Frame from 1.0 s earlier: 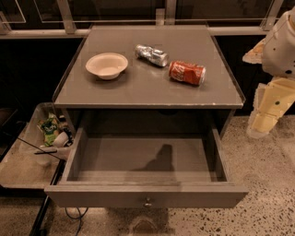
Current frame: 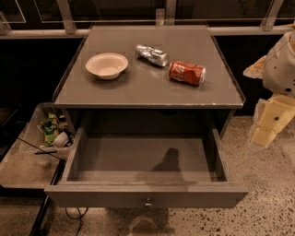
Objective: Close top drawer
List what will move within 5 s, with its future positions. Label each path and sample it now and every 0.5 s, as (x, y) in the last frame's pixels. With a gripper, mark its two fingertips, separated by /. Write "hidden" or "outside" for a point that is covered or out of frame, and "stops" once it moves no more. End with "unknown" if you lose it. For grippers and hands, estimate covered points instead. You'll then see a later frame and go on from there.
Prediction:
robot gripper with yellow fingers: (244, 73)/(255, 147) (241, 97)/(247, 151) (234, 136)/(233, 150) (234, 139)/(235, 144) (234, 140)/(235, 145) (230, 155)/(231, 160) (224, 172)/(224, 176) (214, 184)/(214, 188) (207, 190)/(207, 194) (206, 193)/(206, 197) (205, 195)/(205, 199)

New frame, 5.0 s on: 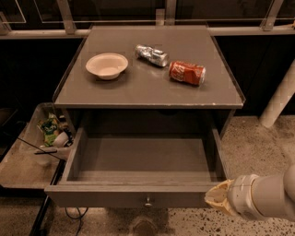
gray wooden drawer with knob: (147, 159) (147, 159) (147, 159) (147, 159) (147, 159) (147, 153) (147, 139) (147, 137) (147, 135) (147, 132) (147, 132)
robot gripper with yellow fingers: (205, 195)/(205, 199) (201, 202)/(201, 206) (200, 205)/(199, 209) (199, 206)/(199, 210) (199, 207)/(199, 211) (197, 190)/(192, 220) (195, 169)/(186, 215) (188, 170)/(183, 189) (188, 165)/(187, 167) (189, 162)/(189, 164) (189, 159)/(186, 167)

